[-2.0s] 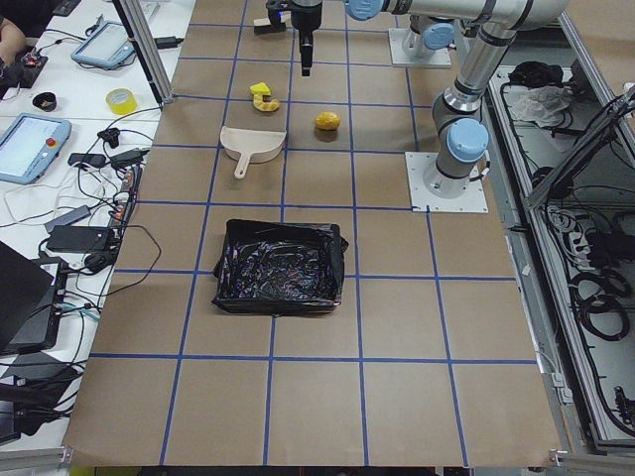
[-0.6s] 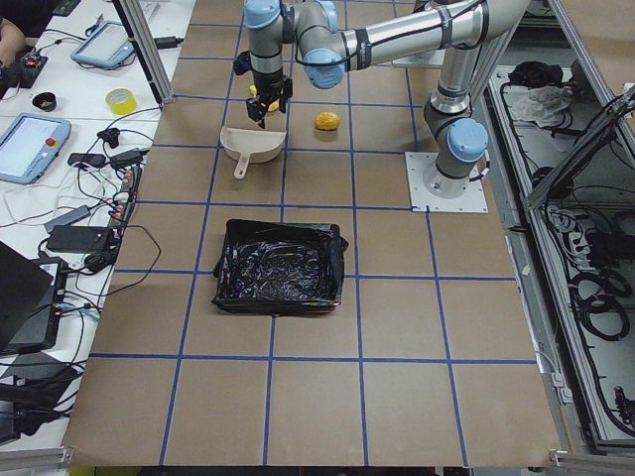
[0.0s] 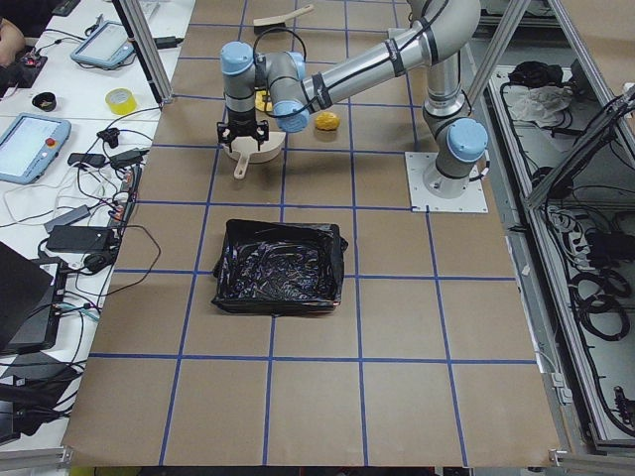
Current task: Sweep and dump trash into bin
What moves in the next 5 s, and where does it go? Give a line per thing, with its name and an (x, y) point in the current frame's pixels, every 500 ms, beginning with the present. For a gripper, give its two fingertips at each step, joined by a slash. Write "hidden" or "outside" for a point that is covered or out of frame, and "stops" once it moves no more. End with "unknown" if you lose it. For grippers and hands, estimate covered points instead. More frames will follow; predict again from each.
hand brush with black bristles: (280, 21) (280, 21) (280, 21) (280, 21) (279, 21) (277, 21) (276, 21) (276, 36) (279, 62) hidden hidden
left gripper: (228, 152)/(259, 150) (226, 161)/(255, 162) (226, 168)/(252, 170) (233, 169)/(248, 170) (236, 170)/(248, 170) stops
right gripper: outside outside (298, 12)/(296, 7) (301, 16)/(299, 10) (301, 19)/(300, 12) (299, 20)/(298, 13) (298, 21)/(296, 14) (298, 38)/(297, 30) (300, 65)/(299, 57) (297, 85)/(296, 77) (293, 104)/(292, 97)

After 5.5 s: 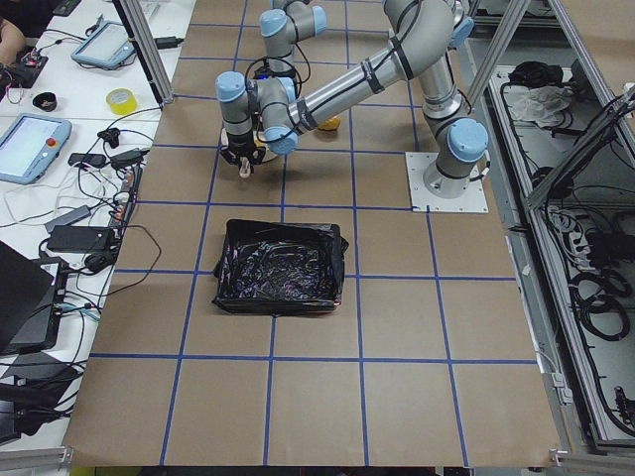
beige dustpan: (251, 148) (265, 150) (292, 159) (305, 161) (308, 162) (305, 164) (297, 166) (284, 164) (271, 161) (281, 189) (294, 220)
hand brush with black bristles: hidden (307, 82) (347, 101) (355, 115) (345, 127) (333, 134) (322, 115) (306, 87) (290, 60) (283, 45) (279, 32)
yellow sponge piece: hidden hidden hidden (299, 151) (295, 153) (290, 157) (283, 160) (272, 157) (261, 155) (270, 186) (281, 222)
curved croissant: (258, 137) (269, 144) hidden hidden hidden hidden hidden hidden (270, 164) (282, 193) (296, 226)
orange oval bread roll: (327, 121) (327, 121) hidden (321, 133) (310, 138) (296, 146) (288, 146) (275, 141) (262, 136) (268, 168) (275, 204)
left gripper: (239, 169)/(251, 169) (253, 172)/(265, 172) (284, 178)/(296, 178) (300, 179)/(312, 179) (303, 179)/(315, 179) (303, 183)/(315, 182) (301, 189)/(313, 188) (297, 194)/(308, 191) (293, 198)/(303, 194) (311, 224)/(320, 219) (332, 253)/(340, 246)
right gripper: (289, 121)/(289, 114) (324, 91)/(325, 84) (371, 103)/(372, 96) (377, 115)/(378, 108) (367, 126)/(367, 119) (355, 131)/(355, 124) (344, 113)/(344, 106) (329, 87)/(329, 80) (314, 60)/(313, 54) (307, 45)/(306, 39) (301, 32)/(299, 25)

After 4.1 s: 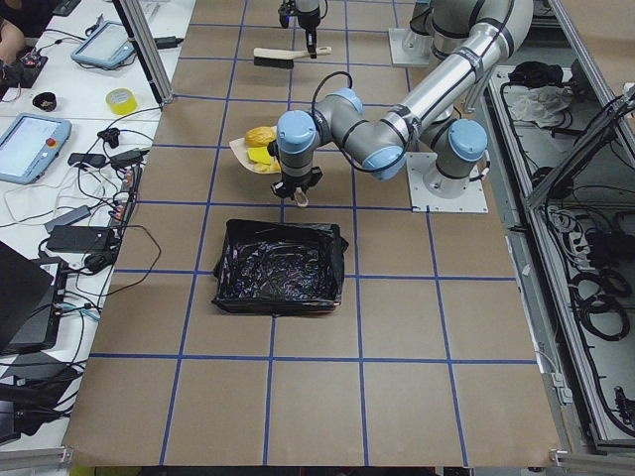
beige dustpan: (270, 161) (282, 192) (295, 224) (308, 255) (307, 267) (301, 270) (282, 250) (263, 230) (251, 194) (244, 166) (239, 147)
hand brush with black bristles: (288, 57) (283, 44) (278, 31) (273, 18) stops
yellow sponge piece: (260, 155) (271, 190) (283, 226) (294, 262) (293, 266) (290, 270) (288, 279) (286, 288) stops
curved croissant: (270, 164) (284, 197) (298, 230) (311, 263) (307, 271) (298, 273) (285, 264) (272, 256) stops
orange oval bread roll: (261, 136) (268, 172) (276, 208) (283, 244) (277, 255) (272, 262) (270, 265) stops
left gripper: (293, 198)/(303, 194) (313, 227)/(322, 222) (334, 256)/(342, 249) (355, 285)/(362, 277) (350, 285)/(358, 275) (338, 279)/(349, 268) (314, 259)/(326, 251) (290, 239)/(303, 235) (262, 214)/(275, 212) (247, 191)/(260, 190) (241, 171)/(252, 171)
right gripper: (313, 58)/(312, 51) (306, 44)/(305, 37) (300, 30)/(299, 23) (294, 17)/(292, 10) (294, 18)/(292, 11) (294, 18)/(292, 11) (292, 14)/(290, 7) (290, 10)/(288, 4) outside outside outside

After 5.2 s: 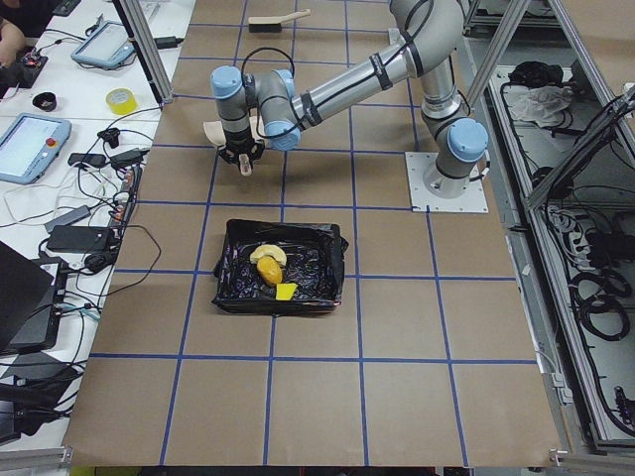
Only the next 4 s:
beige dustpan: (237, 141) (244, 146) (249, 150) stops
left gripper: (239, 165)/(250, 164) (237, 169)/(249, 169) (236, 168)/(250, 168) (237, 155)/(254, 154) (238, 142)/(259, 140) (242, 129)/(265, 127) (256, 117)/(272, 113) (271, 104)/(280, 99) (283, 94)/(286, 87)

